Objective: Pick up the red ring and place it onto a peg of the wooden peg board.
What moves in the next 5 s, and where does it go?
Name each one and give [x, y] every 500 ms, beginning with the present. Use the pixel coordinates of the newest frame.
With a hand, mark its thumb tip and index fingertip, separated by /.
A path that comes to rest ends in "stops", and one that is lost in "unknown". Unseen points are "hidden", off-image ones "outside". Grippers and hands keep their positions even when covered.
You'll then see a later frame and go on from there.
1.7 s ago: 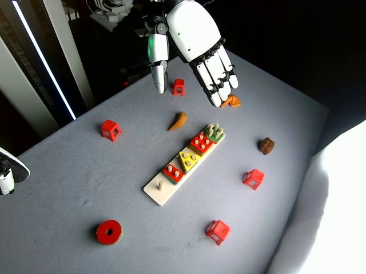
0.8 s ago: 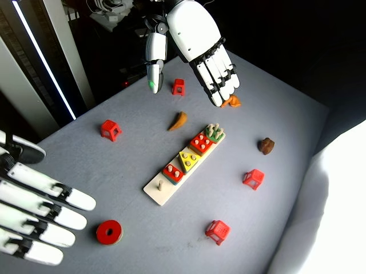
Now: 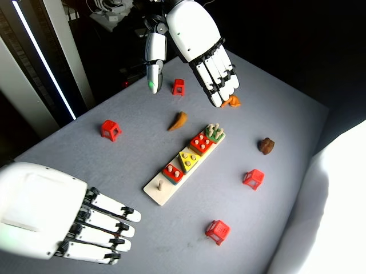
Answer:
left robot hand: [83, 200]/[140, 217] [92, 210]/[141, 227] [100, 221]/[142, 237] [102, 227]/[139, 240] [102, 230]/[129, 237] [105, 225]/[126, 230] [124, 201]/[147, 206] [147, 181]/[168, 184] [154, 177]/[175, 179] [153, 175]/[174, 177] [150, 175]/[171, 177]

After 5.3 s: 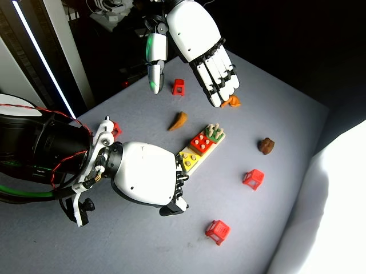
left robot hand: [149, 176]/[170, 179] [150, 175]/[170, 178] [151, 172]/[171, 174] [150, 181]/[171, 184] [149, 178]/[170, 181] [149, 177]/[170, 179] [149, 177]/[170, 180] [150, 178]/[170, 180] [151, 181]/[172, 181] [153, 186]/[174, 183] [154, 188]/[175, 183]

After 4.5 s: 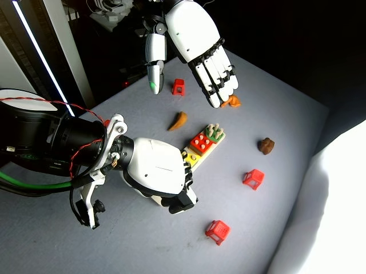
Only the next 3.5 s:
left robot hand: [153, 186]/[174, 183] [154, 188]/[175, 183] [155, 190]/[176, 184] [155, 193]/[176, 184] [155, 196]/[174, 183] [154, 199]/[173, 183] [149, 186]/[193, 179] [120, 184]/[172, 184]

